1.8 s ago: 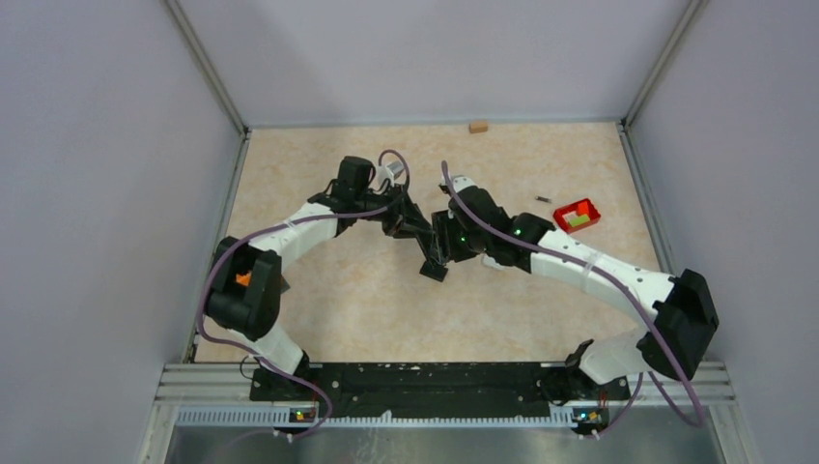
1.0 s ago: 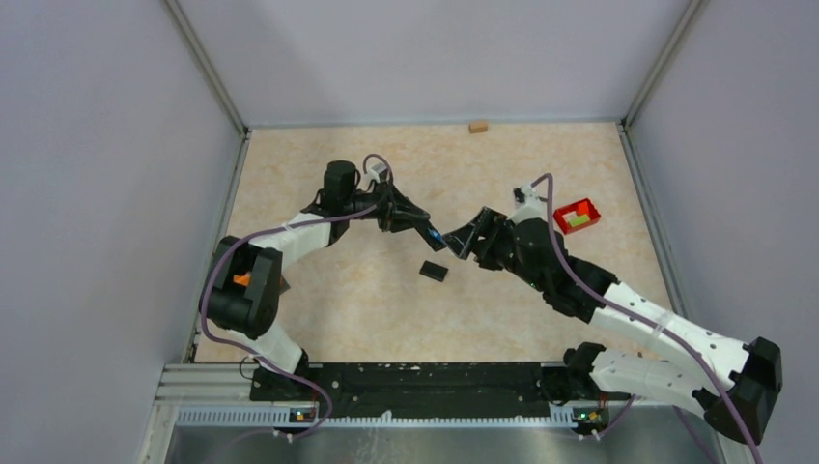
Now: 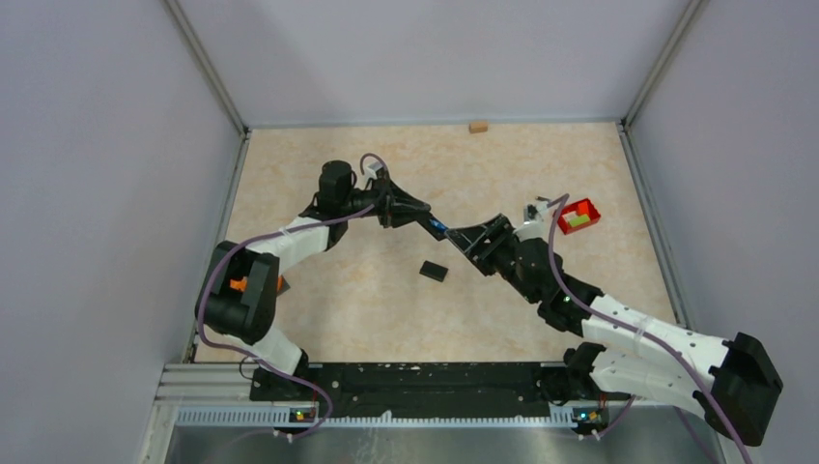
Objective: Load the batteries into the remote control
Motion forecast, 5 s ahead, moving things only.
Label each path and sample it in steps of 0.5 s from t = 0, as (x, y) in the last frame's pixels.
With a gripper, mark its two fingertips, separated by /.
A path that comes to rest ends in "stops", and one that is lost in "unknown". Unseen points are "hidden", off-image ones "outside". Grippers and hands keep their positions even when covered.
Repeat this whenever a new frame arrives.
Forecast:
robot's right gripper: (447, 231)/(458, 243) (446, 224)/(455, 237) (443, 224)/(451, 236) (441, 225)/(450, 238) (442, 219)/(450, 231) (446, 218)/(450, 228) (442, 220)/(445, 228) (440, 221)/(442, 227) (437, 222)/(438, 225) (434, 223)/(442, 236) (431, 224)/(444, 227)

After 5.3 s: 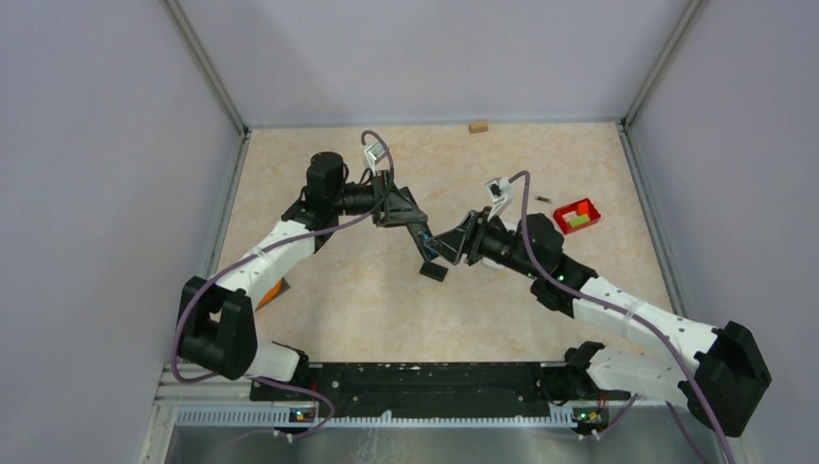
black remote control: (417, 224) (417, 227) (414, 229) (399, 223) (398, 219) (399, 220) (399, 220) (400, 222) (396, 224) stops
blue battery: (426, 241) (426, 244) (423, 248) (410, 241) (411, 237) (411, 238) (411, 238) (413, 239) (411, 241) stops
red battery: hidden hidden hidden (537, 247) (537, 247) (539, 249) (534, 247) (527, 243) (493, 237) (483, 244) (474, 278)
robot's left gripper: (426, 218)/(427, 217) (425, 222)/(427, 220) (422, 223)/(423, 222) (402, 216)/(405, 216) (403, 212)/(406, 213) (405, 213)/(407, 214) (405, 213)/(407, 214) (406, 213)/(408, 214) (404, 215)/(406, 217) stops
robot's right gripper: (426, 240)/(437, 235) (428, 247)/(429, 246) (421, 248)/(436, 241) (491, 217)/(507, 221) (534, 248)/(541, 249) (535, 240)/(542, 242) (533, 241)/(538, 243) (530, 240)/(531, 241) (488, 221)/(489, 221) (481, 231)/(481, 230) (469, 269)/(469, 268)

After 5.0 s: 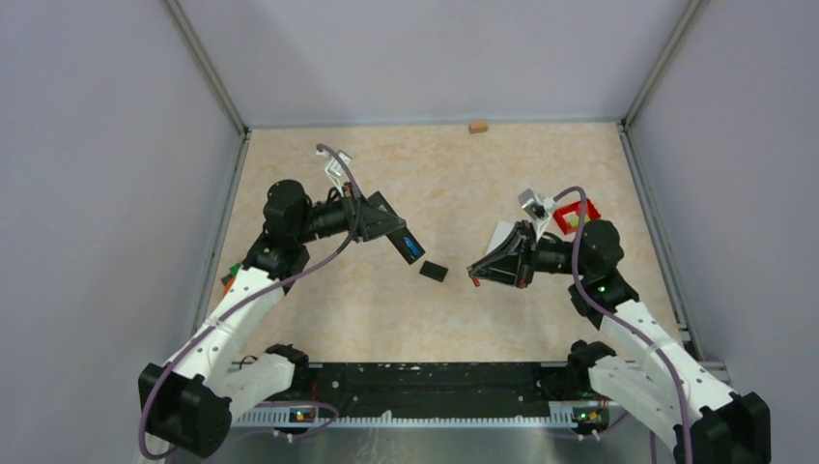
red battery: (473, 278) (465, 286) (495, 283) (524, 290) (530, 291) (529, 292) (529, 292) hidden hidden hidden hidden
robot's right gripper: (469, 269)/(469, 268) (458, 278)/(458, 277) (496, 275)/(497, 276) (538, 284)/(539, 285) (538, 282)/(542, 289) (517, 240)/(530, 238) (529, 281)/(536, 271) (532, 293)/(537, 281) stops

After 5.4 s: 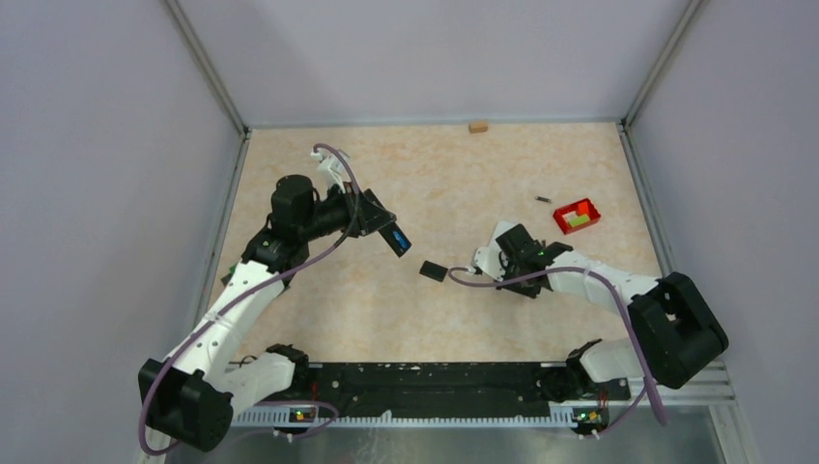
black remote control: (386, 223) (398, 222) (409, 221) (413, 221) (413, 222) (412, 223) (412, 223) (412, 220) (409, 208) (406, 198) (405, 196)
blue battery: (399, 240) (410, 239) (421, 237) hidden hidden hidden hidden hidden (424, 214) hidden hidden
red battery: hidden hidden (457, 227) (442, 229) (432, 233) (422, 236) (420, 237) (420, 235) (419, 224) (419, 213) (420, 211)
robot's left gripper: (391, 216)/(394, 216) (394, 213)/(397, 213) (414, 213)/(416, 212) (420, 215)/(421, 214) (421, 215)/(422, 215) (421, 216)/(422, 215) (421, 217)/(422, 216) (421, 216)/(421, 214) (415, 198)/(417, 197) (415, 190)/(416, 188) (412, 186)/(413, 184)
robot's right gripper: (525, 288)/(526, 287) (508, 266)/(509, 265) (476, 226)/(477, 226) (421, 239)/(422, 238) (421, 236)/(422, 235) (420, 238)/(421, 238) (417, 243)/(423, 238) (411, 236)/(438, 221) (427, 222)/(460, 234) (420, 202)/(441, 221) (417, 199)/(434, 218)

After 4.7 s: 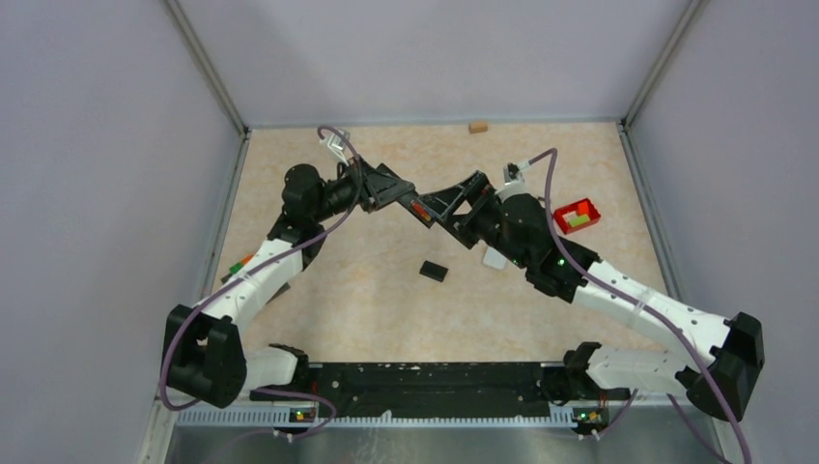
black remote control: (406, 196) (404, 196) (404, 198) (404, 200) (405, 201) (407, 202) (400, 203) (390, 203) (374, 207) (355, 212) (354, 214)
blue battery: hidden hidden hidden hidden hidden hidden hidden (404, 217) (392, 220) (375, 225) (374, 227)
red battery: (420, 211) (420, 211) hidden hidden hidden hidden hidden (401, 219) (389, 223) (372, 228) (371, 230)
robot's left gripper: (413, 187)/(414, 185) (411, 187)/(413, 185) (411, 190)/(413, 188) (410, 191)/(412, 189) (411, 192)/(413, 190) (412, 192)/(413, 190) (410, 191)/(411, 188) (399, 192)/(400, 189) (366, 202)/(369, 199) (360, 207)/(362, 204) (359, 209)/(362, 206)
robot's right gripper: (420, 197)/(437, 217) (416, 201)/(433, 220) (415, 207)/(433, 226) (408, 212)/(427, 231) (406, 209)/(423, 228) (409, 210)/(418, 224) (411, 212)/(417, 221) (428, 210)/(443, 223) (433, 263)/(459, 248) (435, 287)/(449, 263) (432, 285)/(444, 264)

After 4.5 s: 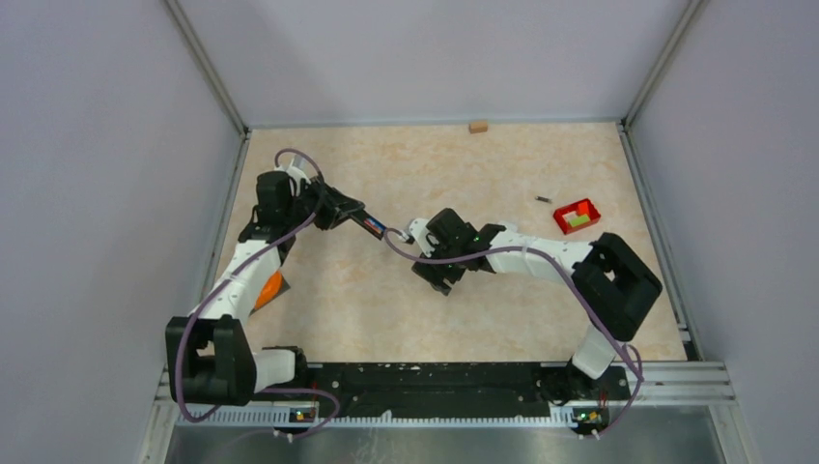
black remote control: (353, 213) (354, 214) (354, 215) (354, 217) (369, 220) (384, 224) stops
robot's left gripper: (359, 208)/(362, 204) (359, 209)/(362, 206) (358, 211)/(361, 208) (359, 212)/(361, 209) (360, 212)/(362, 209) (391, 214)/(393, 212) stops
robot's right gripper: (435, 287)/(448, 264) (432, 285)/(443, 264) (440, 287)/(448, 271) (436, 282)/(444, 266) (439, 275)/(445, 265) (423, 241)/(431, 231) (413, 254)/(421, 244) (411, 251)/(420, 241) stops

